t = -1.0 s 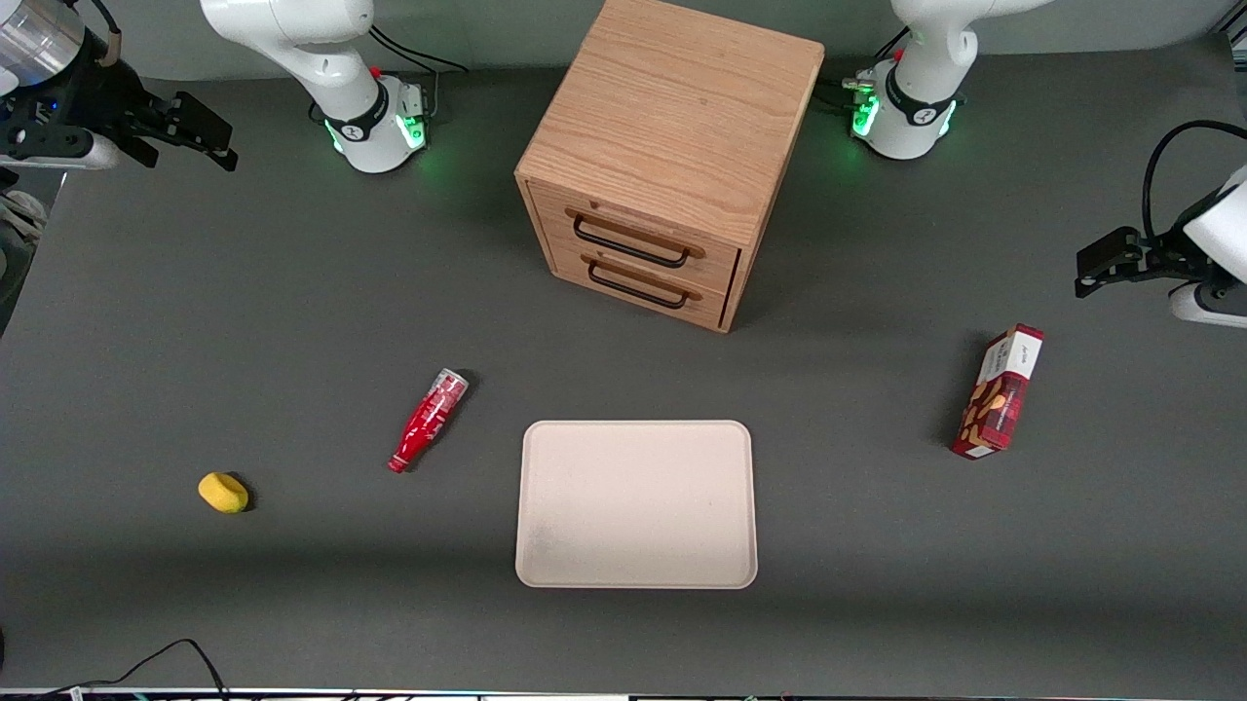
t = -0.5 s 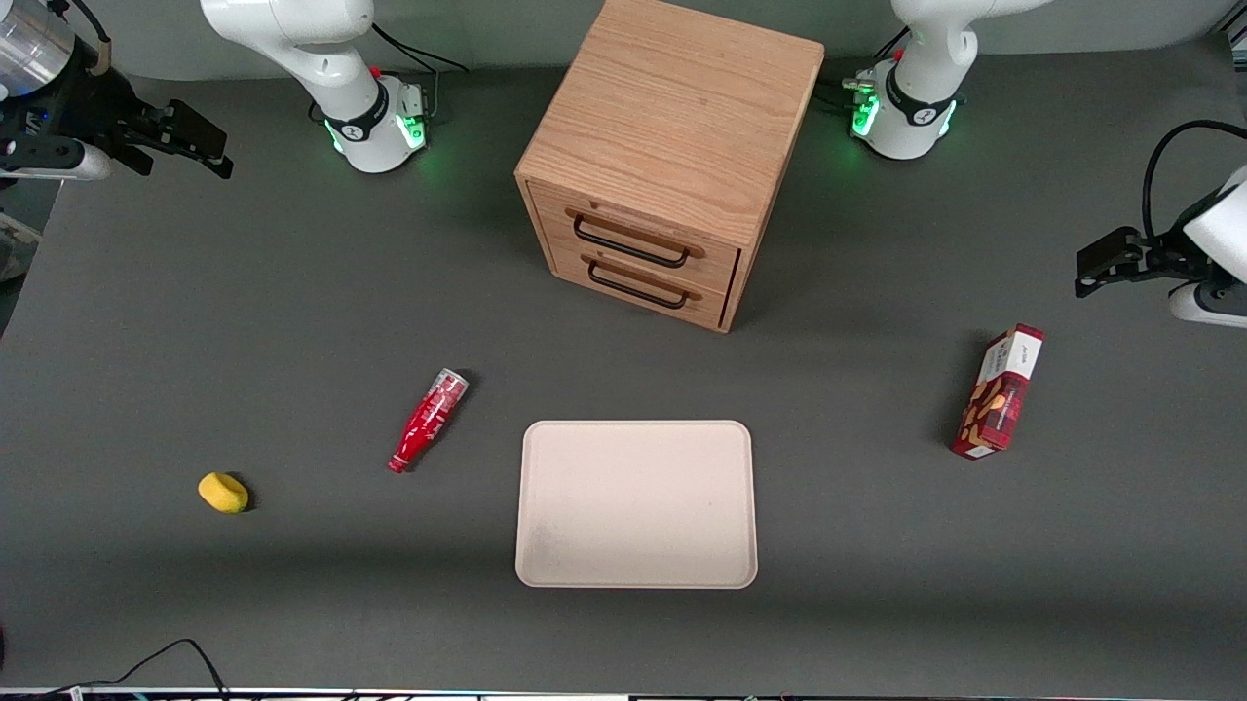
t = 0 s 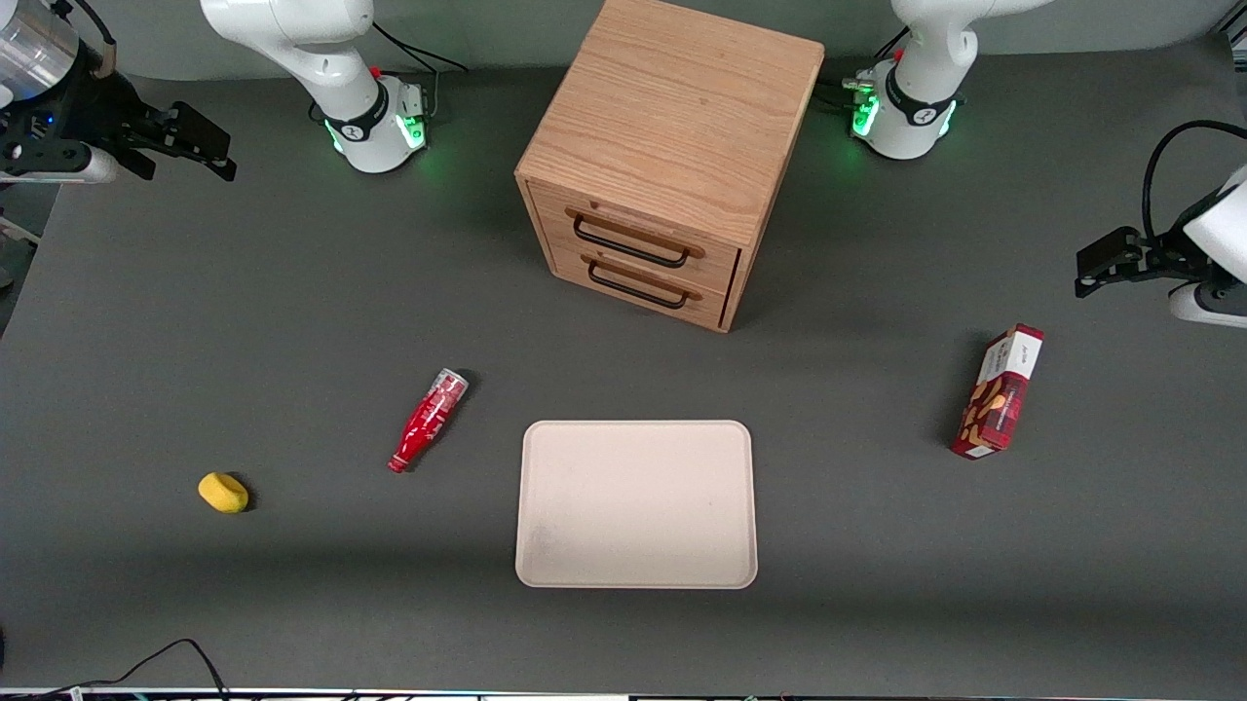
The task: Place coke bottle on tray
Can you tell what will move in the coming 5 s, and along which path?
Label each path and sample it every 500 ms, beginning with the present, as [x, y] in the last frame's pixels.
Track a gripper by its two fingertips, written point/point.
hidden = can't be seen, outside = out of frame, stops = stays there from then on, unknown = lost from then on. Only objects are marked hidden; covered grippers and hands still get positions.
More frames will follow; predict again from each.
red coke bottle: [429, 419] [429, 419] [429, 419] [429, 419] [429, 419] [429, 420] [399, 410] [485, 439] [540, 466] [545, 476] [538, 484]
gripper: [159, 176]/[233, 177] [263, 267]/[330, 283] [367, 361]/[415, 384] [397, 392]/[439, 416] [410, 401]/[446, 424] [423, 409]/[446, 423] [389, 402]/[423, 408] [475, 428]/[509, 429] [530, 459]/[560, 460] [535, 470]/[564, 470] [529, 477]/[558, 477]

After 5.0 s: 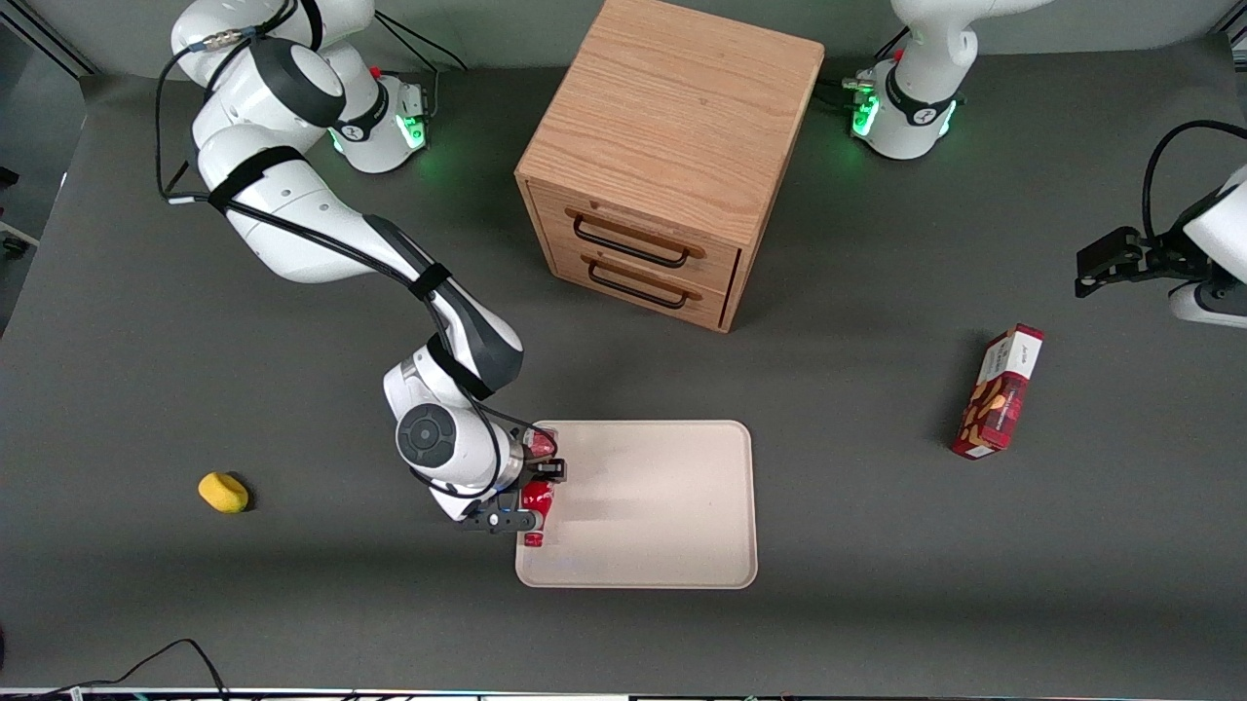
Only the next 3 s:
gripper: [528, 478]/[557, 478] [515, 486]/[554, 483] [507, 488]/[558, 482] [505, 490]/[557, 485] [429, 458]/[494, 457] [222, 283]/[300, 297] [139, 181]/[211, 197]

